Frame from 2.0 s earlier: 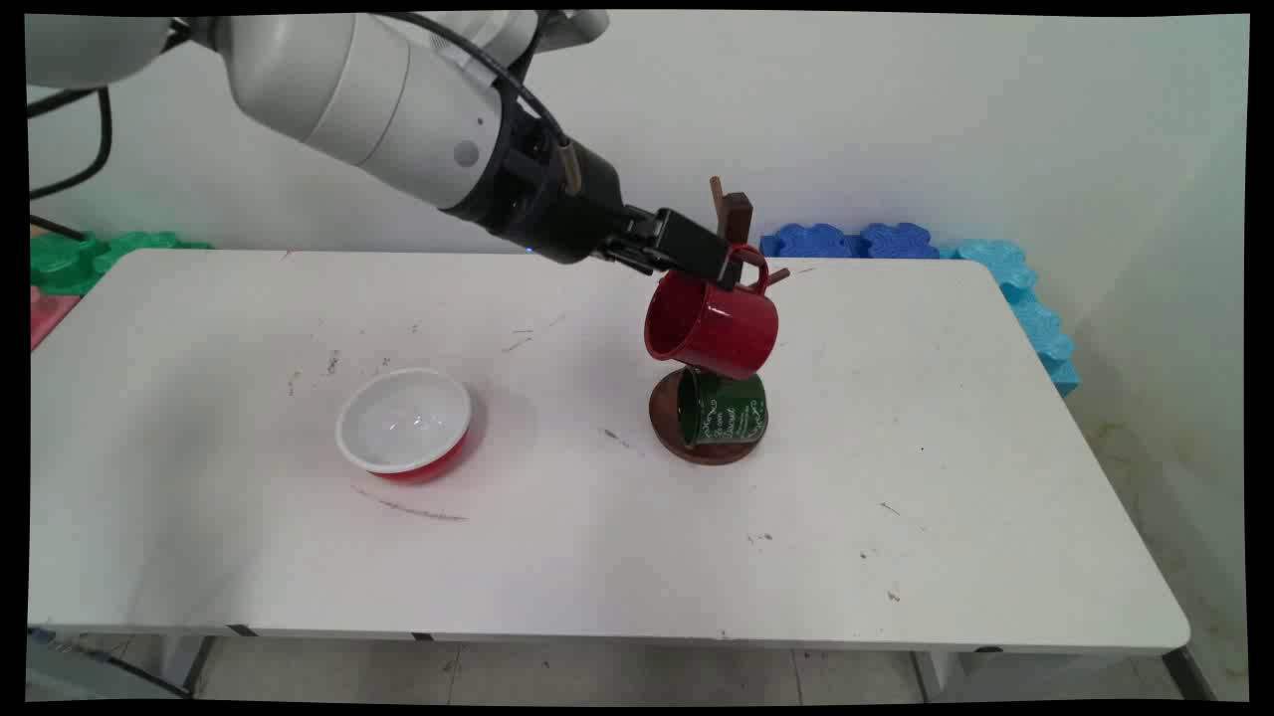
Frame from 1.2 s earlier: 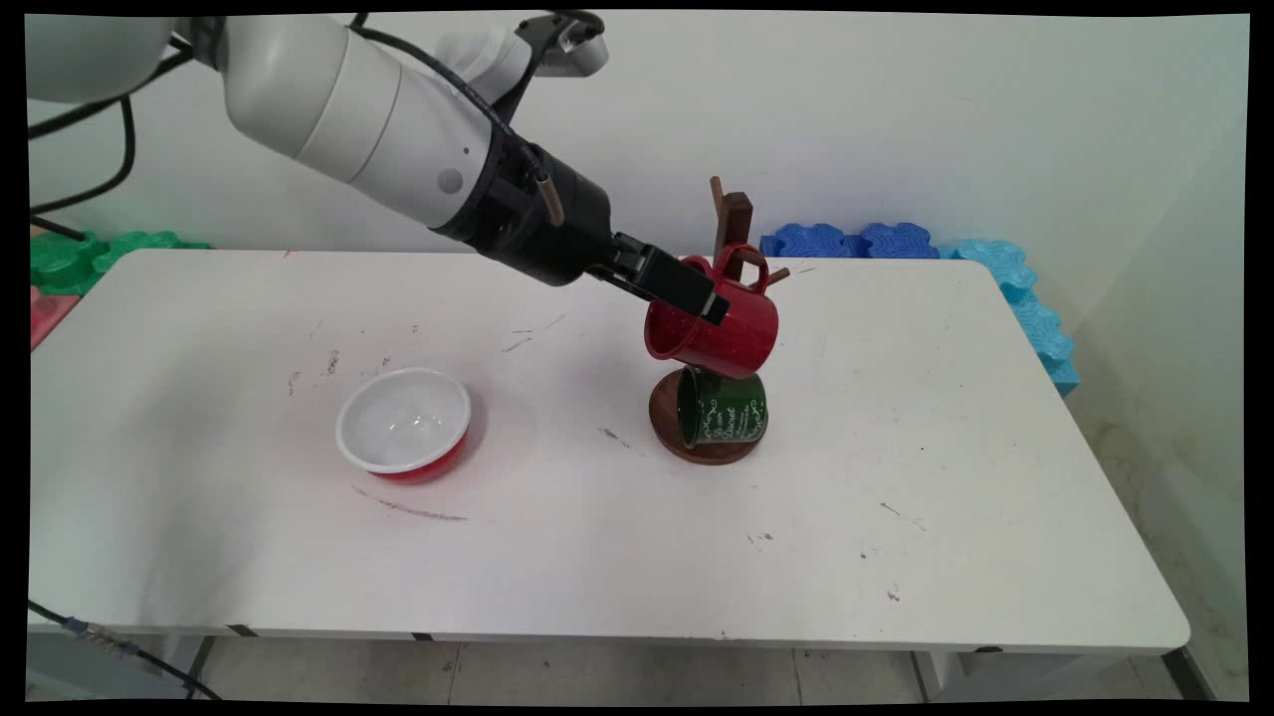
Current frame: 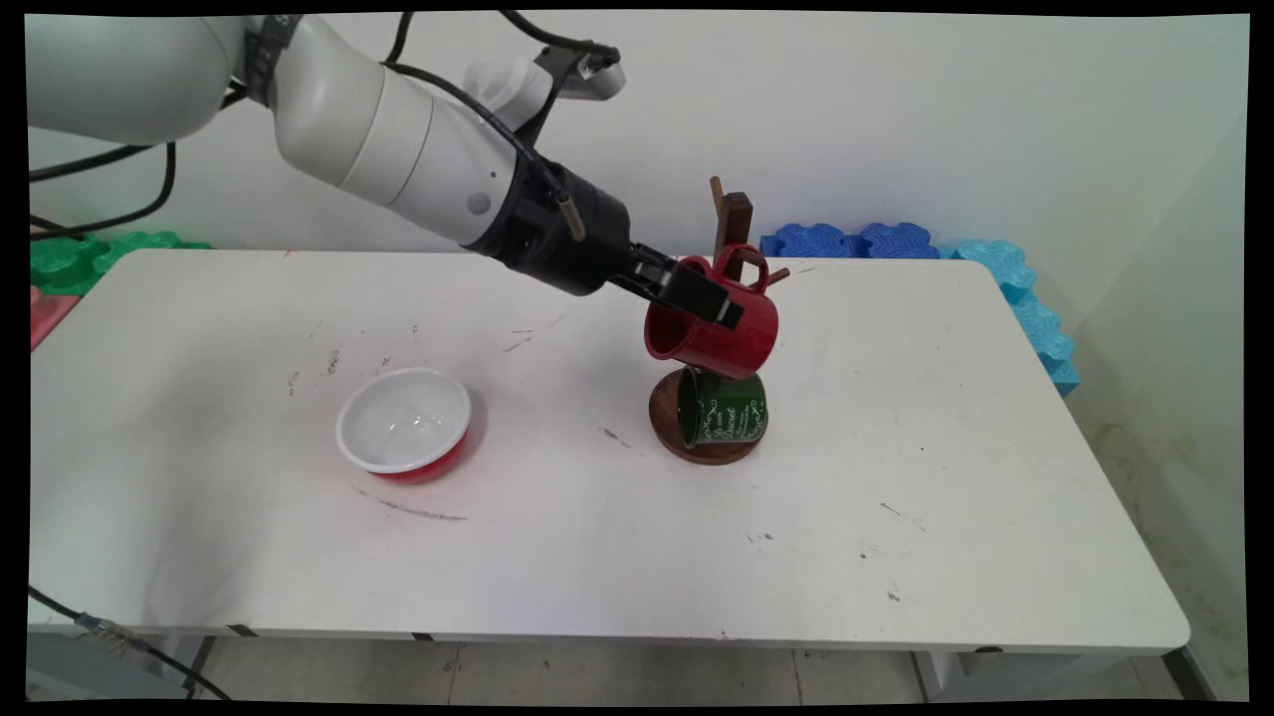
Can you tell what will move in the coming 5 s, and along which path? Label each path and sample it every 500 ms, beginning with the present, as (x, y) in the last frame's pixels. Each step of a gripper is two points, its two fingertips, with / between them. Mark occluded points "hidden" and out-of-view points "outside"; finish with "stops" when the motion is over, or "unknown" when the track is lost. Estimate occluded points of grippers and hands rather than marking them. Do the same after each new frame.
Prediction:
red mug: (713, 320) (722, 313) (726, 310) (729, 312) (740, 308) (747, 307) (750, 311) (753, 316) (744, 327) (718, 349) (684, 362)
black robot gripper: (736, 318)/(715, 300) (725, 311)/(718, 306) (726, 310)/(720, 306) (731, 312)/(725, 308) (742, 308)/(736, 304) (749, 306)/(743, 302) (751, 309)/(745, 305) (753, 312)/(747, 308) (744, 326)/(738, 321) (716, 353)/(710, 347) (668, 371)/(666, 365)

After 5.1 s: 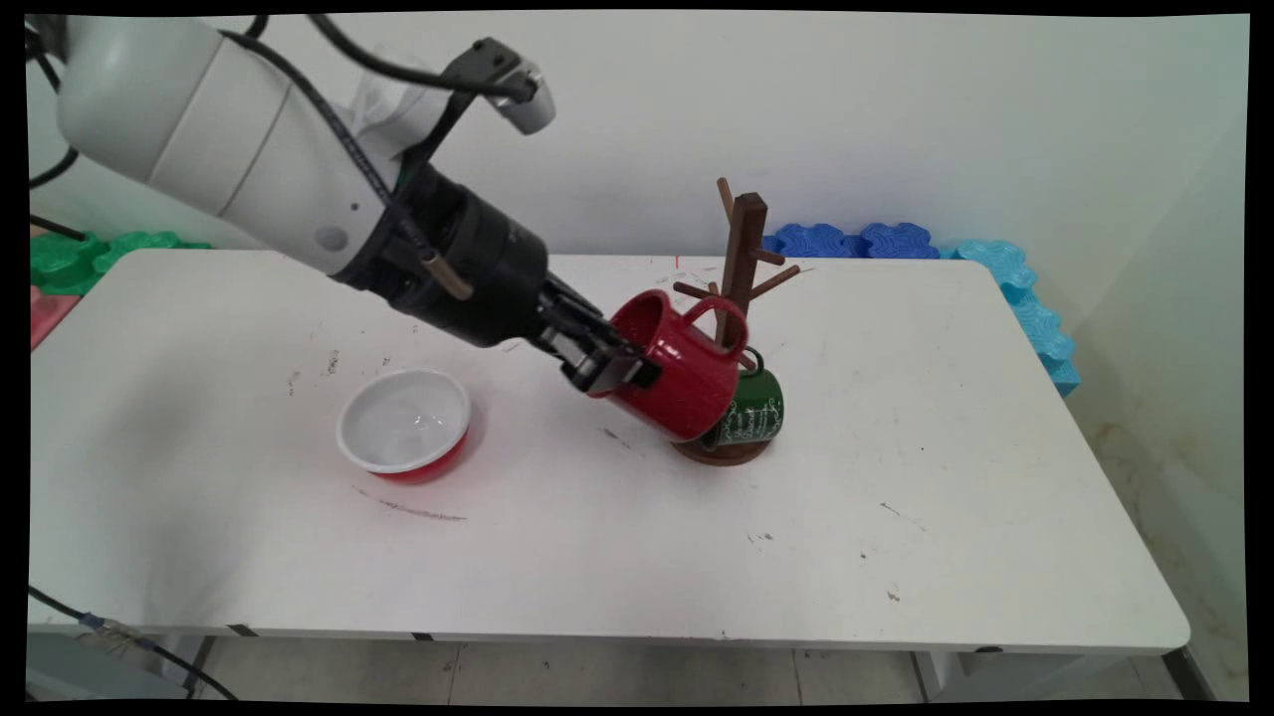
red mug: (675, 366) (628, 360) (585, 346) (557, 331) (545, 322) (538, 315) (535, 315) (535, 321) (534, 329) stops
black robot gripper: (655, 376)/(655, 370) (606, 378)/(608, 370) (561, 364)/(565, 358) (536, 349)/(540, 343) (526, 340)/(530, 334) (520, 333)/(524, 327) (519, 335)/(523, 329) (517, 340)/(522, 334) (517, 347)/(522, 341) stops

